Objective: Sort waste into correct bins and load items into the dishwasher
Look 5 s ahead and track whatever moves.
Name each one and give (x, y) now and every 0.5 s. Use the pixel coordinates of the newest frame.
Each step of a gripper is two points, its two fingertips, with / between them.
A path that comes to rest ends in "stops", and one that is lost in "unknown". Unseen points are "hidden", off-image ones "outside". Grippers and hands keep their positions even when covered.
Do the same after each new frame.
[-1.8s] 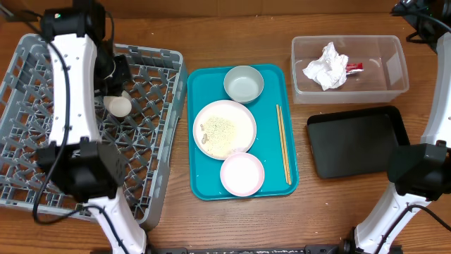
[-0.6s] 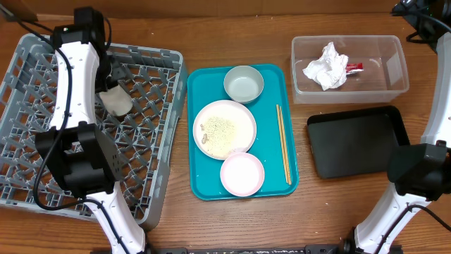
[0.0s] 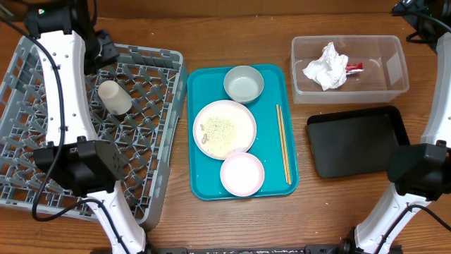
robot's left gripper: (103, 67)/(116, 61) (154, 73)/(181, 68) (168, 86)/(186, 85) (176, 84)/(188, 84) (175, 72)/(182, 73) (176, 68)/(180, 68) (163, 63)/(177, 63) (152, 41)/(171, 40) (213, 42)/(232, 49) (249, 72)/(265, 83) (248, 83)/(262, 95)

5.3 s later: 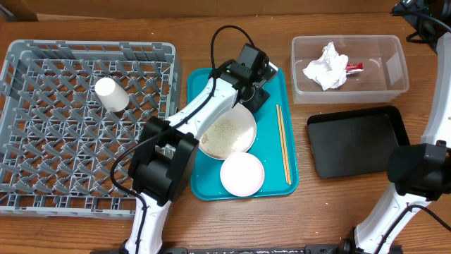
grey bowl: hidden hidden hidden hidden hidden (123, 95) (109, 99) (114, 107) (110, 111) (119, 119) (116, 122)
robot's left gripper: (246, 88)/(260, 99) (247, 88)/(260, 99) (248, 90)/(255, 96) (252, 89)/(252, 90) (234, 58)/(234, 58) (143, 72)/(144, 72) (114, 81)/(114, 81) (106, 91)/(106, 90) (105, 95)/(105, 95) (114, 101)/(114, 101) (114, 101)/(114, 101)

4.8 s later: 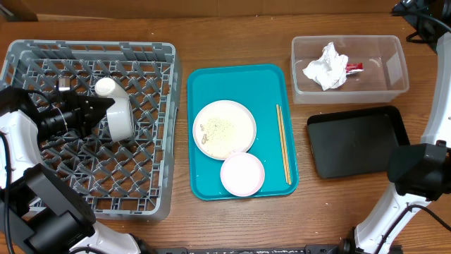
white cup: (111, 95) (112, 96) (113, 98) (116, 104) stops
grey bowl: (120, 119) (111, 127) (102, 135) (98, 151) (90, 164) (91, 163) (91, 163) (89, 165) (87, 168) hidden (87, 169)
robot's left gripper: (114, 101)/(114, 101) (112, 102)/(112, 102) (101, 114)/(102, 111) (87, 137)/(94, 125) (49, 132)/(62, 116) (84, 123)/(84, 123) (90, 150)/(90, 150) (74, 163)/(74, 163) (71, 172)/(71, 172) (110, 108)/(112, 106) (158, 111)/(170, 110)

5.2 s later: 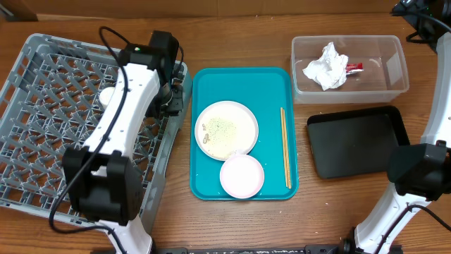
grey bowl: (87, 169) (87, 169) (91, 170) (98, 171) stops
robot's left gripper: (159, 114)/(170, 114) (170, 120)/(182, 121) (172, 107)/(176, 108) (171, 105)/(174, 104) (169, 102)/(177, 102) (165, 77)/(180, 76) (174, 72)/(202, 72) (233, 90)/(250, 98) (245, 126)/(261, 136) (254, 157)/(268, 168) (241, 175)/(254, 183)

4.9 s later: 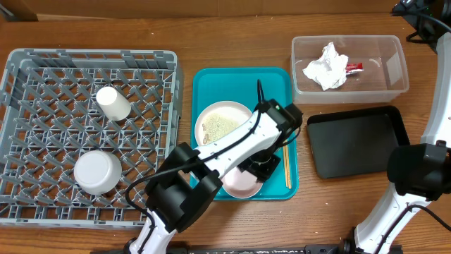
pink bowl: (242, 176) (243, 176) (244, 176) (242, 174) (242, 173) (236, 170) (236, 160) (226, 128) (169, 73) (102, 49) (83, 61)
plate with food scraps: (226, 131) (226, 131) (226, 130) (225, 128) (225, 128) (224, 126) (223, 122) stops
robot's left gripper: (243, 172)/(256, 180) (243, 177)/(255, 186) (232, 157)/(245, 165) (246, 167)/(261, 177) (245, 178)/(261, 191) (245, 181)/(251, 187) (249, 181)/(249, 181) (273, 142)/(273, 142) (206, 60)/(207, 60) (96, 33)/(96, 33) (89, 54)/(89, 54)

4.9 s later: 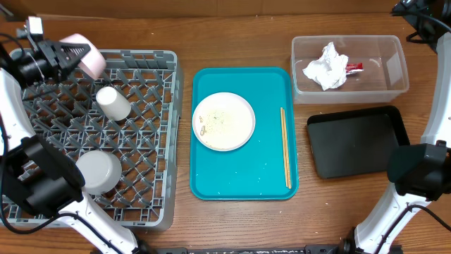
pink bowl: (84, 56) (79, 77) (77, 83) (75, 88) (68, 103) (64, 111) (64, 112) (66, 117) stops
robot's left gripper: (89, 48)/(89, 48) (83, 68)/(83, 68) (87, 76)/(87, 76) (78, 89)/(80, 82) (62, 114)/(71, 94) (27, 103)/(30, 100) (63, 92)/(63, 92) (58, 114)/(58, 114) (61, 124)/(62, 124) (42, 110)/(68, 81) (53, 103)/(77, 73)

